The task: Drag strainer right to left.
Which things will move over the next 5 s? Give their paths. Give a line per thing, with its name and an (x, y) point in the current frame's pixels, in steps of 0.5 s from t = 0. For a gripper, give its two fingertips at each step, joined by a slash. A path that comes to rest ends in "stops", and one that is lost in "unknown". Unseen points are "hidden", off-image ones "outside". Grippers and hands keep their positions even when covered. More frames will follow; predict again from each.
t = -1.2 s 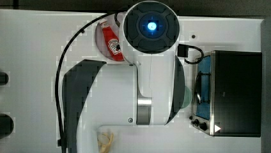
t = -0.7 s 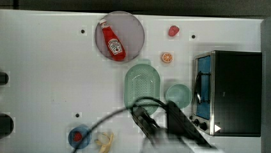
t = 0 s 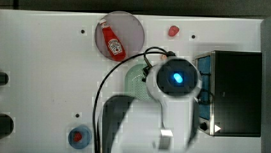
green oval strainer: (142, 89) (142, 89) (142, 91) (143, 95) (139, 94) (129, 90) (112, 90) (99, 89) (90, 88) (78, 88) (66, 88)
gripper: (163, 100)/(149, 78) (148, 104)/(141, 86) (140, 88)/(136, 70) (135, 103)/(133, 87) (131, 102)/(129, 86) (117, 101)/(116, 84) (102, 103)/(101, 86) (89, 98)/(89, 81) (79, 99)/(78, 83) (68, 97)/(68, 80) (55, 99)/(54, 82)

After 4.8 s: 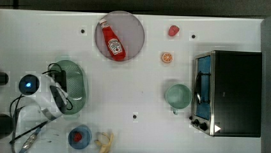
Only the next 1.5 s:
green oval strainer: (69, 87) (63, 89) (60, 88) (60, 87)
gripper: (60, 97)/(60, 80) (53, 100)/(53, 83) (52, 98)/(52, 81) (56, 106)/(53, 89)

